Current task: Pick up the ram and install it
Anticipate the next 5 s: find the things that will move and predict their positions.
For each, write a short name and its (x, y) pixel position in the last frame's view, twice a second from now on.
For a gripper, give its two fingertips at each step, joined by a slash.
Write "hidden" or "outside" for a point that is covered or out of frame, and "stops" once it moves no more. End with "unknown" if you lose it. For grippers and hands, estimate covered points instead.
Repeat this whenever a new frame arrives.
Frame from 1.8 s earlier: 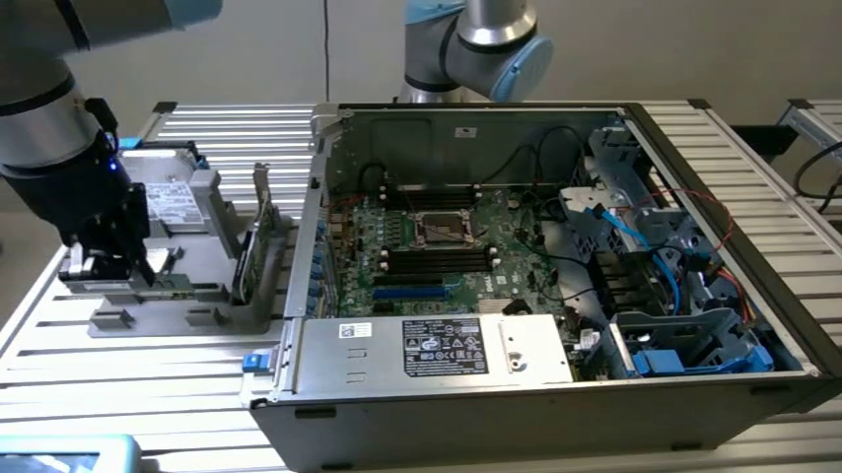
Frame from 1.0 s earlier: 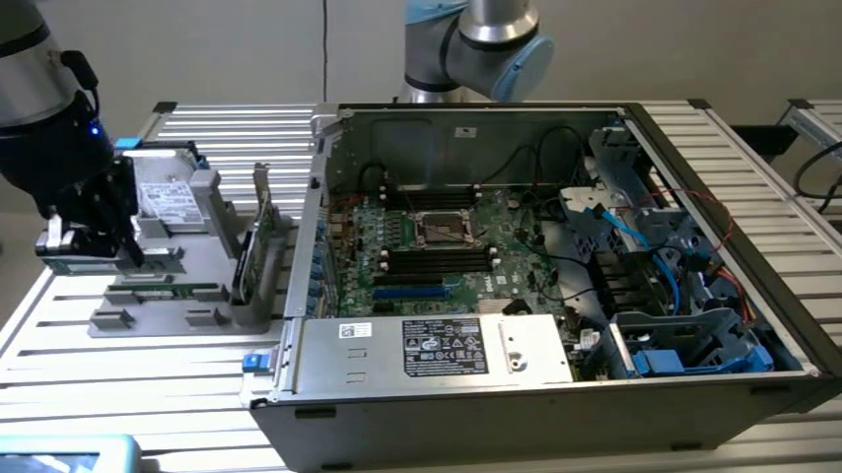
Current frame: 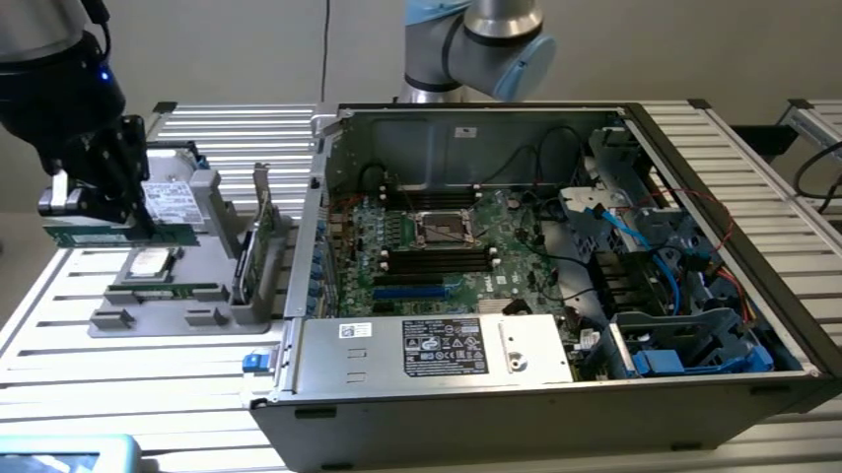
green RAM stick: (122, 235) (141, 225) (159, 215) (177, 205) (195, 195) (219, 190) (246, 189) (275, 187) (302, 187) (328, 186) (354, 185)
gripper: (143, 234)/(142, 236) (154, 218)/(153, 221) (169, 201)/(167, 204) (190, 191)/(189, 194) (217, 190)/(216, 192) (244, 189)/(243, 192) (271, 188)/(270, 191) (298, 187)/(297, 190) (325, 186)/(324, 189) (352, 185)/(351, 188) (378, 184)/(378, 187)

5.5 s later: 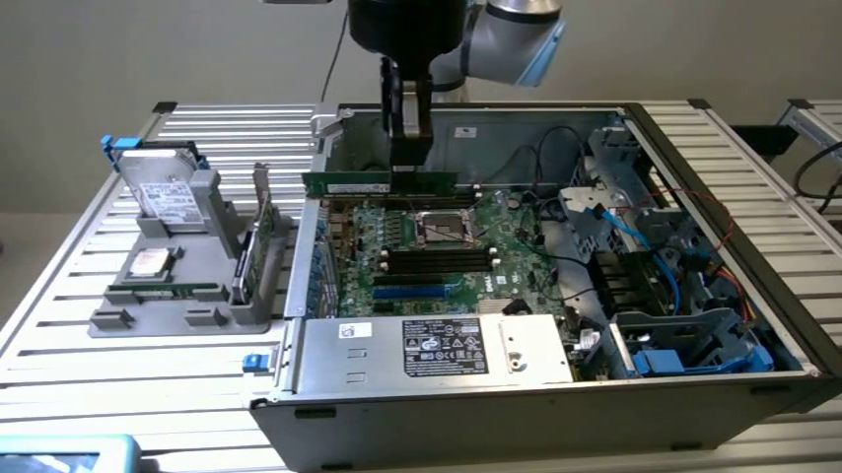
green RAM stick: (380, 185) (397, 180) (413, 175) (428, 171) (430, 165) (432, 158) (434, 152) (436, 146) (436, 145) (435, 149) (434, 153)
gripper: (403, 183)/(403, 186) (420, 178)/(420, 181) (437, 173)/(437, 176) (449, 168)/(449, 171) (454, 160)/(454, 162) (458, 153)/(458, 155) (457, 148)/(457, 150) (455, 143)/(455, 145) (453, 142)/(454, 144) (452, 147)/(453, 149) (451, 150)/(452, 152)

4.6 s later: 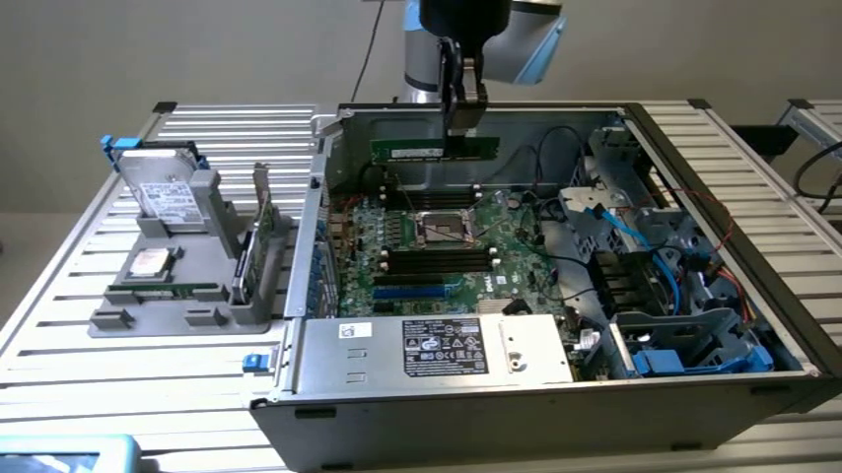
green RAM stick: (435, 150) (434, 154) (434, 158) (436, 162) (438, 166) (440, 171) (442, 175) (442, 179) (442, 182) (442, 185) (442, 189)
gripper: (452, 148)/(452, 150) (451, 151)/(452, 153) (450, 156)/(451, 158) (450, 161)/(451, 164) (456, 165)/(456, 167) (457, 170)/(457, 172) (457, 174)/(458, 176) (458, 179)/(458, 181) (458, 181)/(458, 183) stops

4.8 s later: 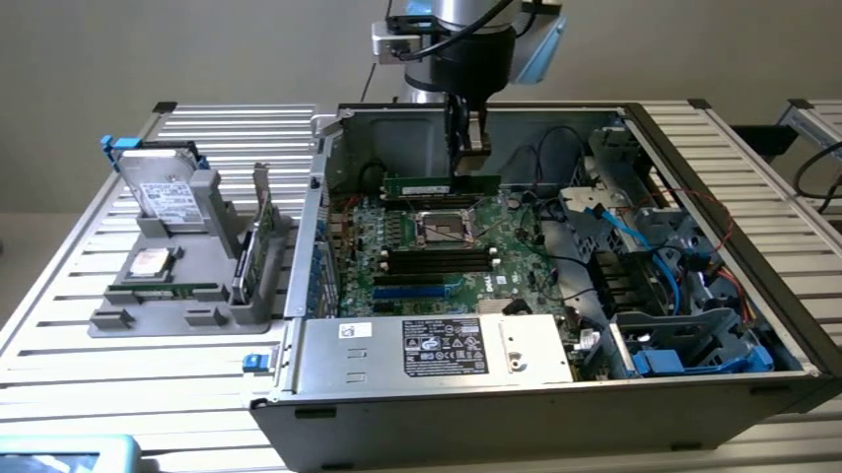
green RAM stick: (442, 187) (442, 193) (442, 199) (442, 205) (443, 212) (443, 217) (443, 222) (443, 225) (443, 228) stops
gripper: (458, 186)/(458, 188) (457, 191)/(457, 193) (457, 198)/(457, 200) (457, 204)/(458, 206) (457, 211)/(458, 214) (458, 217)/(458, 219) (458, 222)/(458, 224) (458, 226)/(459, 228) (458, 230)/(459, 232) stops

